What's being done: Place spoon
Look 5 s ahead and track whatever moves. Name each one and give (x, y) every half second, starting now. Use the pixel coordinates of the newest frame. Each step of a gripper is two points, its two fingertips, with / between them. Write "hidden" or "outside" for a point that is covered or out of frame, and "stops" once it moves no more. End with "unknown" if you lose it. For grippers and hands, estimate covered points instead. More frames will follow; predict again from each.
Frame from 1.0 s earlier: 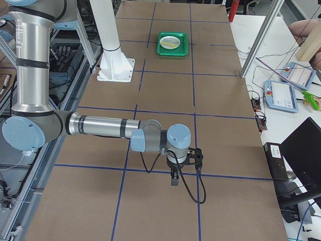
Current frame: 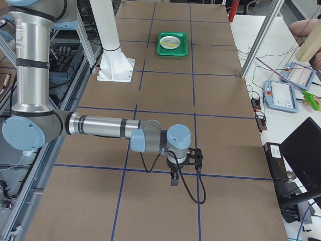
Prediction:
yellow spoon: (170, 44) (170, 44) (170, 44) (170, 44) (170, 44) (170, 44) (170, 44) (170, 44) (170, 43) (172, 45) (176, 49)
robot's left gripper: outside outside/(186, 1) (188, 14)/(185, 18) (181, 29)/(179, 33) (171, 42)/(168, 46) (170, 44)/(167, 48) (170, 46)/(168, 48) (169, 46)/(168, 47) (169, 46)/(168, 47) (172, 45)/(172, 45) (175, 50)/(175, 51)

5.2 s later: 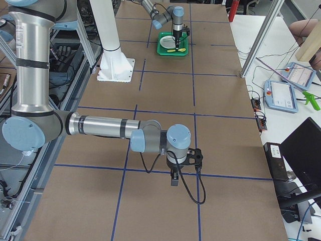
robot's left gripper: (176, 52)/(176, 53) (177, 48)/(178, 50) (189, 28)/(190, 30) (192, 8)/(191, 11) outside outside outside stops

